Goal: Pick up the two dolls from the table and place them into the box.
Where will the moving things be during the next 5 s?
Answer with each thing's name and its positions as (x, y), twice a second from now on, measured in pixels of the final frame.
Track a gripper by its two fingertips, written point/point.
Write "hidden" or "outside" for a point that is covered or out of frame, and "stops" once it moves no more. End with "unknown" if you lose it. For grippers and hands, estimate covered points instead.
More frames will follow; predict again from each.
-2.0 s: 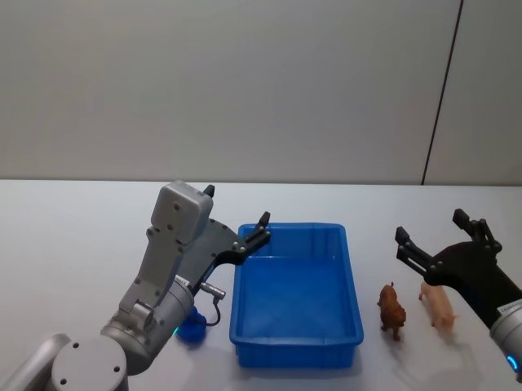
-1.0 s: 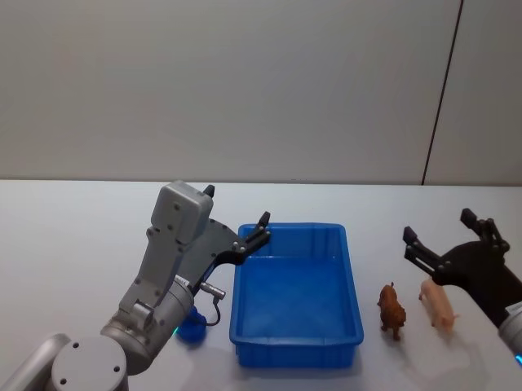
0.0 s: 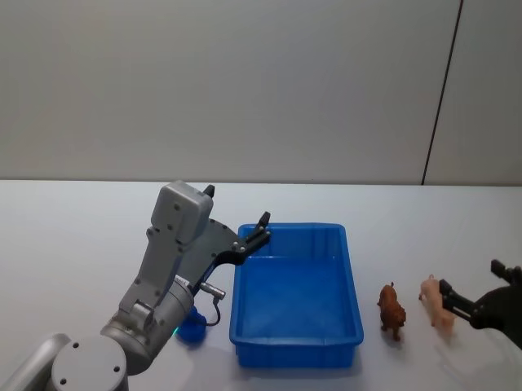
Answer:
pink toy pig: (437, 304) (437, 304) (437, 304) (434, 302) (433, 294) (420, 262) (382, 238) (334, 262) (311, 302) stops
robot's right gripper: (441, 288)/(490, 268) (429, 302)/(474, 285) (417, 311)/(461, 296) (413, 317)/(446, 307) (423, 308)/(440, 303) (415, 272)/(432, 266) (374, 244)/(390, 235) (325, 258)/(340, 247) (302, 274)/(333, 247) (333, 268)/(371, 240) (364, 286)/(405, 260)

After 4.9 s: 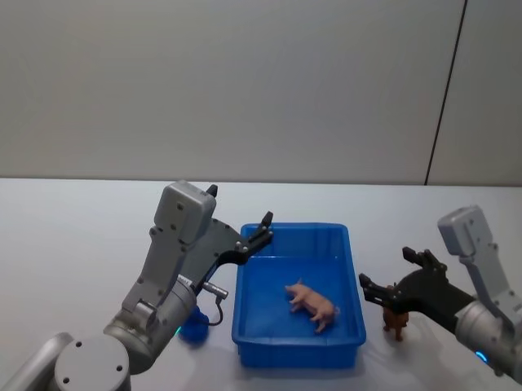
brown toy lion: (391, 310) (391, 310) (392, 309) (392, 306) (389, 296) (373, 256) (352, 237) (314, 301) (267, 318) stops
robot's right gripper: (360, 282)/(401, 256) (374, 302)/(415, 277) (376, 320)/(416, 296) (378, 323)/(406, 307) (383, 311)/(401, 301) (380, 269)/(399, 258) (341, 239)/(359, 226) (304, 263)/(332, 240) (320, 268)/(359, 238) (362, 269)/(402, 240) (379, 271)/(420, 241)

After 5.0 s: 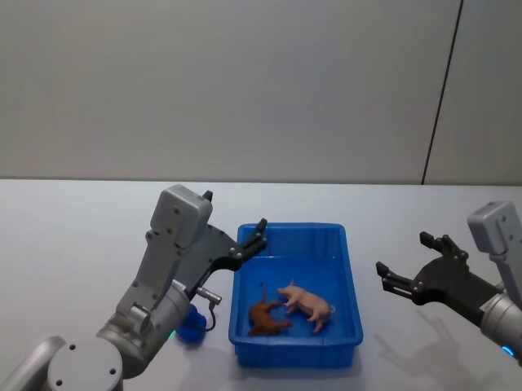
blue toy duck: (191, 324) (191, 324) (191, 324) (191, 324) (191, 324) (191, 324) (190, 321) (191, 302) (193, 279) (223, 218) (292, 261)
robot's left gripper: (209, 195)/(260, 221) (182, 219)/(232, 243) (161, 249)/(208, 272) (157, 278)/(201, 301) (161, 294)/(202, 319) (168, 300)/(207, 326) (171, 309)/(200, 329) (177, 314)/(196, 327) (185, 276)/(201, 288) (214, 211)/(232, 227) (243, 178)/(278, 213)

